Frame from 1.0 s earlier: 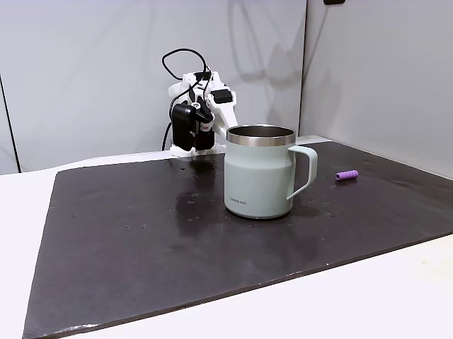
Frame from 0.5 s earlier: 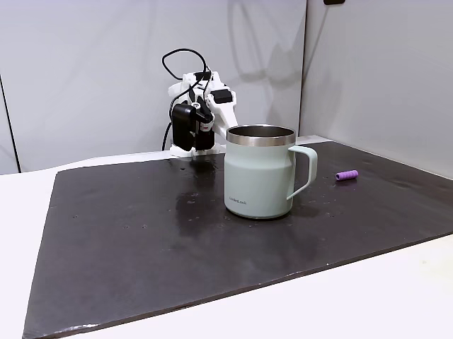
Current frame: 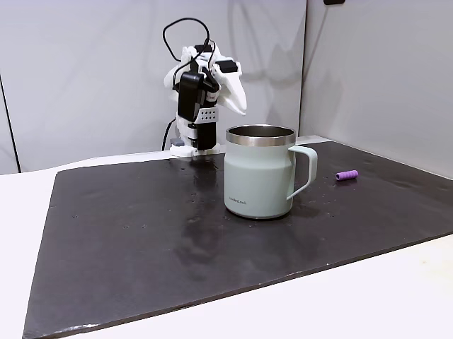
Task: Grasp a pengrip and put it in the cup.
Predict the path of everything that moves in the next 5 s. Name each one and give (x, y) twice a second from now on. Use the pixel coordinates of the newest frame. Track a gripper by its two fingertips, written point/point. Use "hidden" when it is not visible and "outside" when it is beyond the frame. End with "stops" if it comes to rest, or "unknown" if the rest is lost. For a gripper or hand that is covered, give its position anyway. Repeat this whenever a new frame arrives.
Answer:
purple pen grip: (347, 175) (347, 175) (347, 175) (347, 175) (347, 175) (347, 175) (347, 175) (343, 173) (346, 106) (302, 72) (255, 77)
white robot gripper: (245, 112)/(243, 114) (268, 75)/(265, 77) (316, 93)/(313, 93) (367, 106)/(336, 119) (366, 141)/(339, 145) (357, 179)/(334, 174) (357, 177)/(345, 174) (349, 173)/(344, 172) (354, 105)/(346, 104) (310, 71)/(303, 70) (264, 69)/(257, 72)

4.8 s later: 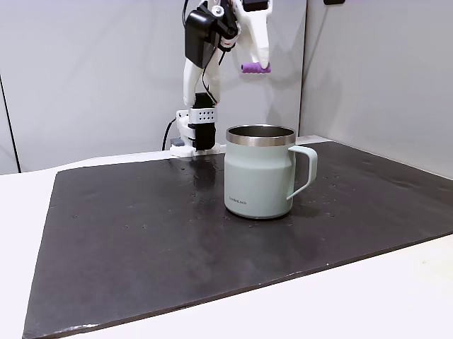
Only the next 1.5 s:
purple pen grip: (256, 68) (253, 90) (251, 108) hidden
white robot gripper: (265, 68)/(258, 67) (264, 72)/(257, 79) (264, 71)/(256, 89) (267, 57)/(255, 90)

